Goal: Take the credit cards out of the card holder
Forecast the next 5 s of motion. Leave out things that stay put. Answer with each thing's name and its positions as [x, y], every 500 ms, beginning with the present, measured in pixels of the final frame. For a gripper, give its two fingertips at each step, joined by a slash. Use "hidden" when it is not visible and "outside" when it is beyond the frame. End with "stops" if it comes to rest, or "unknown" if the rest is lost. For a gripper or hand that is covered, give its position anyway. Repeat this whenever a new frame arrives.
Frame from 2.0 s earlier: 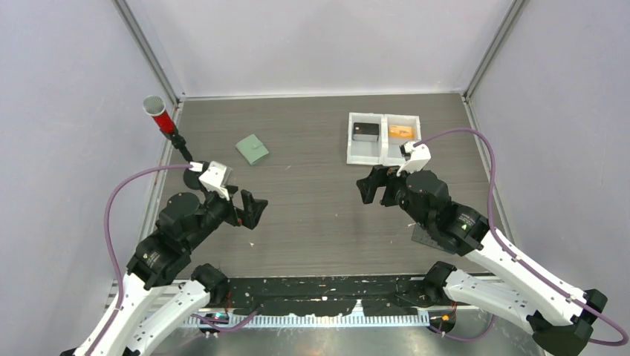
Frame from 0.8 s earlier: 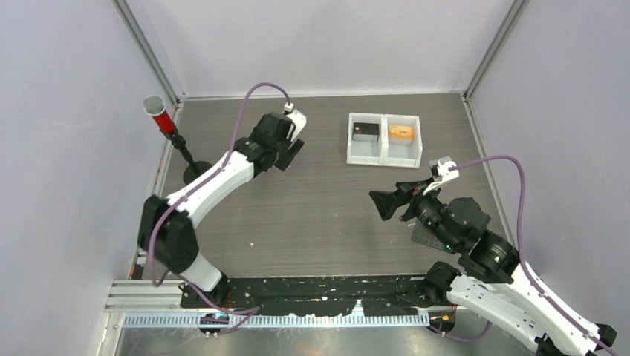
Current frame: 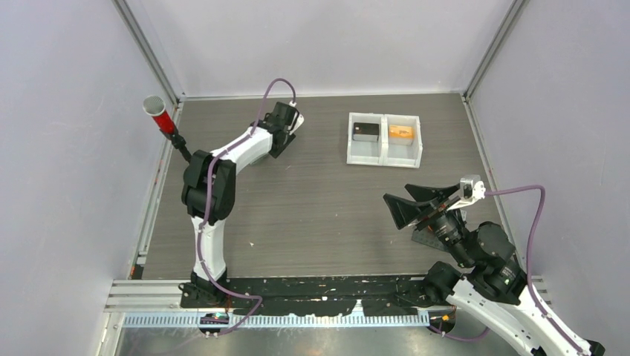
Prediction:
green card holder: [252, 149] [252, 149] [252, 149] [252, 149] [254, 151] [265, 163] [269, 166] [269, 166] [277, 176] [303, 204] [324, 230]
robot's left gripper: [257, 139]/[269, 150] [260, 137]/[276, 142] [248, 137]/[262, 132] [258, 147]/[269, 140] [263, 153]/[273, 146] [273, 171]/[283, 165] [260, 162]/[272, 158] [261, 162]/[270, 160] [272, 176]/[280, 174] [301, 207]/[309, 207] [309, 225]/[321, 225]
robot's right gripper: [384, 193]/[405, 184] [387, 191]/[408, 182] [395, 191]/[415, 181] [407, 191]/[426, 183] [421, 187]/[441, 183] [422, 187]/[443, 187] [419, 190]/[438, 189] [416, 192]/[436, 191] [410, 193]/[429, 192] [393, 199]/[414, 198] [375, 213]/[391, 213]

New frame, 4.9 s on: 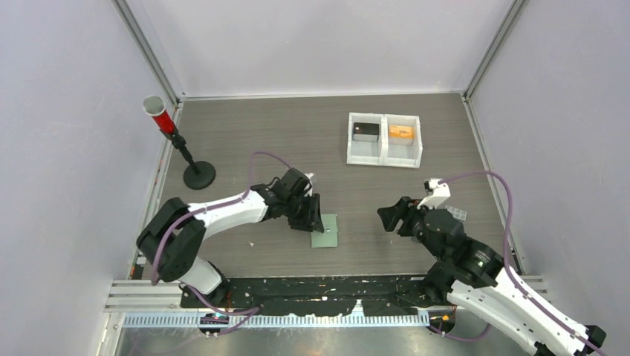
green card holder: [324, 230] [324, 230] [324, 230] [322, 231] [321, 231] [317, 232] [306, 234] [303, 238] [313, 238] [320, 238] [322, 238]
robot's left gripper: [313, 229]/[323, 229] [267, 205]/[286, 208] [235, 219]/[257, 225] [233, 218]/[257, 225] [233, 218]/[257, 225] [234, 218]/[257, 224] [254, 225]/[276, 229] [272, 227]/[292, 229] [279, 228]/[297, 229] [284, 233]/[299, 233] [295, 232]/[302, 232]
robot's right gripper: [378, 210]/[395, 210] [357, 223]/[368, 223] [327, 225]/[338, 224] [321, 228]/[332, 227] [326, 225]/[327, 225] [327, 227]/[328, 227] [315, 228]/[315, 227] [313, 227]/[313, 226] [337, 229]/[338, 229] [356, 234]/[357, 234] [356, 235]/[356, 235]

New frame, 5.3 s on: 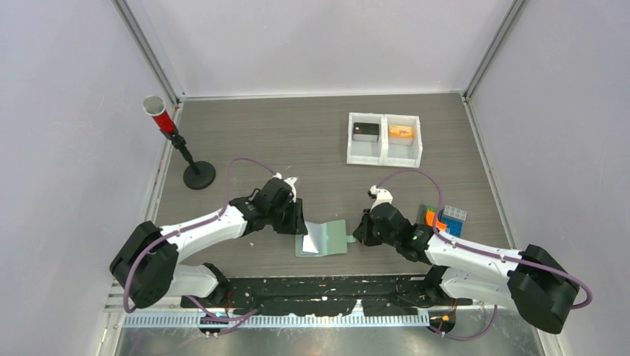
robot's left gripper: [300, 231]/[307, 231] [314, 229]/[320, 229] [330, 230]/[336, 229] [336, 217]/[342, 217] [329, 213]/[335, 212] [298, 216]/[307, 215] [295, 233]/[302, 232] [294, 237]/[301, 236] [300, 237]/[305, 237] stops
robot's right gripper: [355, 234]/[356, 234] [353, 232]/[358, 232] [347, 227]/[355, 226] [332, 235]/[337, 233] [324, 241]/[329, 240] [326, 239]/[331, 239] [319, 235]/[324, 234] [324, 237]/[328, 236] [325, 238]/[328, 238] [319, 241]/[322, 240] [315, 240]/[320, 239]

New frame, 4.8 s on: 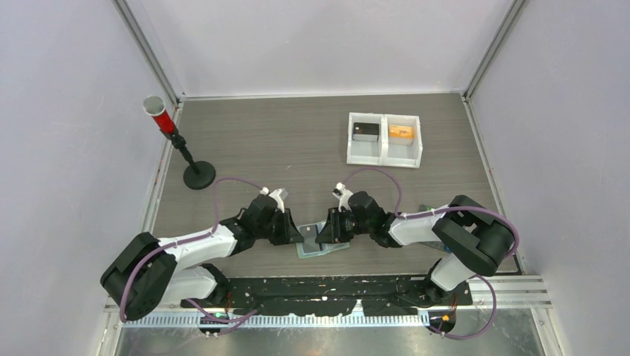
black credit card: [312, 239] [312, 239] [312, 239] [313, 240] [314, 240] [316, 240] [325, 235] [328, 236] [326, 243] [324, 250] [325, 251]
robot's left gripper: [301, 239]/[303, 239] [301, 240]/[302, 240] [302, 241]/[303, 241] [303, 241]/[304, 241] [303, 242]/[304, 241] [304, 242]/[305, 242] [303, 242]/[305, 242] [297, 239]/[306, 240] [293, 221]/[309, 228] [302, 229]/[314, 237] [311, 240]/[312, 242]
robot's right gripper: [316, 240]/[320, 240] [318, 236]/[321, 236] [318, 239]/[322, 238] [318, 238]/[321, 238] [320, 238]/[321, 238] [324, 238]/[324, 238] [332, 235]/[332, 235] [342, 225]/[343, 225] [336, 232]/[336, 232] [332, 246]/[332, 245] [332, 246]/[332, 246]

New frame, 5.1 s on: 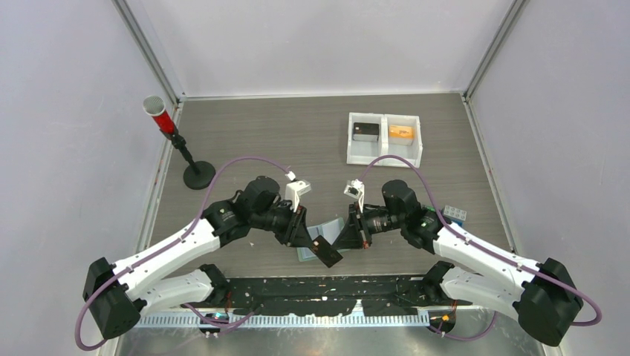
black credit card: [326, 251] [324, 243] [319, 226] [322, 211] [331, 190] [341, 164] [355, 143] [365, 128] stops
robot's left gripper: [311, 242]/[314, 244] [316, 245]/[317, 245] [310, 224]/[310, 224] [313, 210]/[313, 210] [302, 209]/[310, 208] [267, 216]/[292, 221] [250, 223]/[276, 234] [247, 222]/[272, 235] [243, 221]/[269, 233] stops
robot's right gripper: [332, 247]/[332, 246] [332, 245]/[332, 244] [334, 221]/[343, 215] [330, 217]/[336, 214] [334, 210]/[334, 210] [347, 175]/[347, 175] [362, 143]/[362, 144] [372, 131]/[372, 131] [369, 126]/[370, 126] [370, 123]/[373, 124] [375, 114]/[379, 116]

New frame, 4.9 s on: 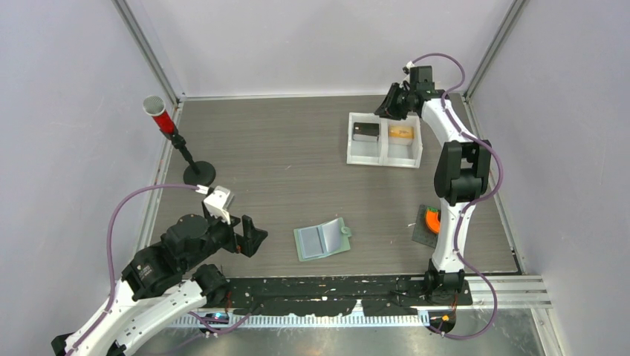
robot's left gripper: [241, 219]/[267, 231] [237, 219]/[264, 229] [243, 222]/[270, 230] [259, 235]/[281, 237] [253, 232]/[274, 232] [251, 234]/[272, 235] [253, 236]/[274, 236] [275, 238]/[287, 237] [294, 236]/[297, 236] [304, 236]/[306, 236] [318, 235]/[320, 234]
robot's right gripper: [375, 114]/[379, 116] [368, 136]/[374, 138] [335, 204]/[342, 203] [317, 236]/[327, 233] [299, 240]/[320, 231] [303, 242]/[321, 234] [301, 242]/[315, 237] [303, 242]/[314, 239] [305, 243]/[314, 240] [305, 242]/[316, 240] [319, 231]/[334, 227]

